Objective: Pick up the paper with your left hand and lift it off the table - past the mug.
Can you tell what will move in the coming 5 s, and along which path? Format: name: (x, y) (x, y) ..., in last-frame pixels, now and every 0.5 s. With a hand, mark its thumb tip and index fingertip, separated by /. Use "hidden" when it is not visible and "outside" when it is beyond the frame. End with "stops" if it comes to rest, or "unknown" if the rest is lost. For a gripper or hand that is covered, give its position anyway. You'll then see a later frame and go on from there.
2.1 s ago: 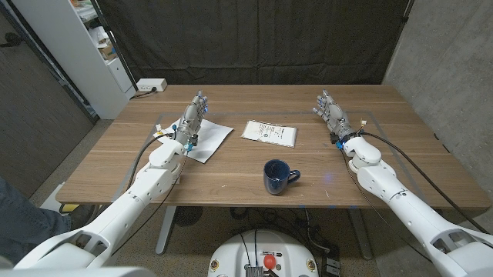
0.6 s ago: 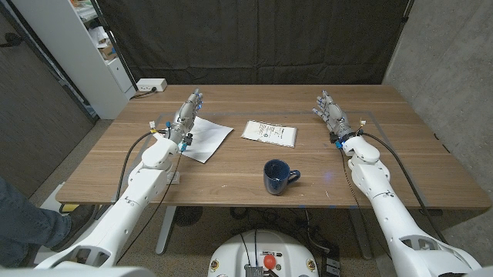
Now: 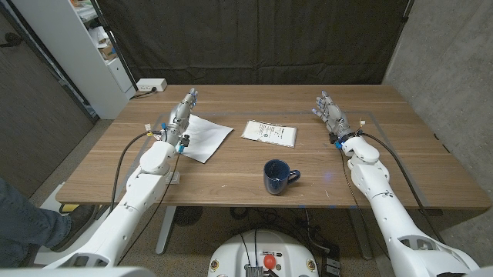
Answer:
left robot hand: (192, 92)/(194, 89) (187, 90)/(188, 88) (183, 91)/(183, 88) (183, 91)/(181, 88) (188, 91)/(183, 87) (194, 93)/(186, 87) (200, 94)/(189, 87) (204, 98)/(192, 89) (206, 103)/(192, 92) (207, 108)/(193, 94) (207, 112)/(193, 97)

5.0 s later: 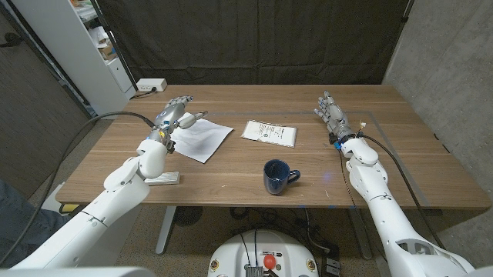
left robot hand: (207, 112)/(193, 97) (208, 117)/(193, 99) (209, 121)/(194, 103) (210, 125)/(196, 108) (213, 129)/(198, 112) (214, 132)/(200, 115) (214, 135)/(201, 118) (216, 137)/(203, 121) (218, 140)/(205, 124) (220, 142)/(206, 127) (220, 141)/(208, 127)

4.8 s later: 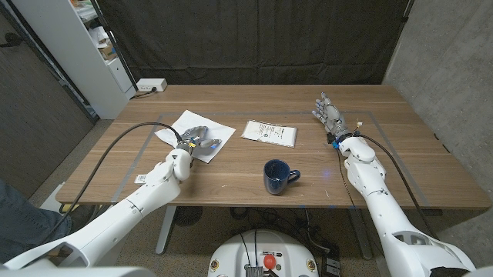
white sheet of paper: (196, 135) (197, 132) (198, 131) (198, 130) (198, 131) (197, 131) (197, 130) (197, 127) (196, 124) (196, 120) (197, 115)
left robot hand: (221, 142)/(207, 128) (220, 141)/(209, 126) (216, 138)/(210, 125) (212, 139)/(208, 127) (210, 140)/(207, 128) (209, 139)/(206, 128) (208, 135)/(205, 125) (208, 132)/(205, 122) (207, 128)/(205, 118) (208, 123)/(206, 114) (210, 118)/(207, 109)

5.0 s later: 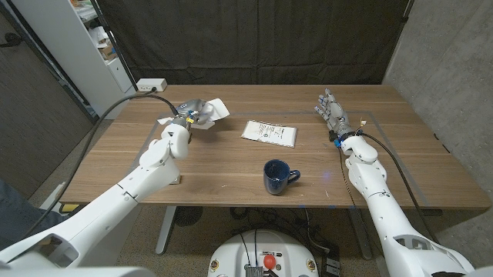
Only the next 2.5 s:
white sheet of paper: (197, 115) (200, 111) (202, 106) (204, 102) (206, 98) (208, 94)
left robot hand: (210, 118)/(207, 109) (211, 113)/(210, 104) (213, 108)/(212, 99) (215, 104)/(214, 94) (217, 100)/(216, 90) (218, 95)/(218, 86)

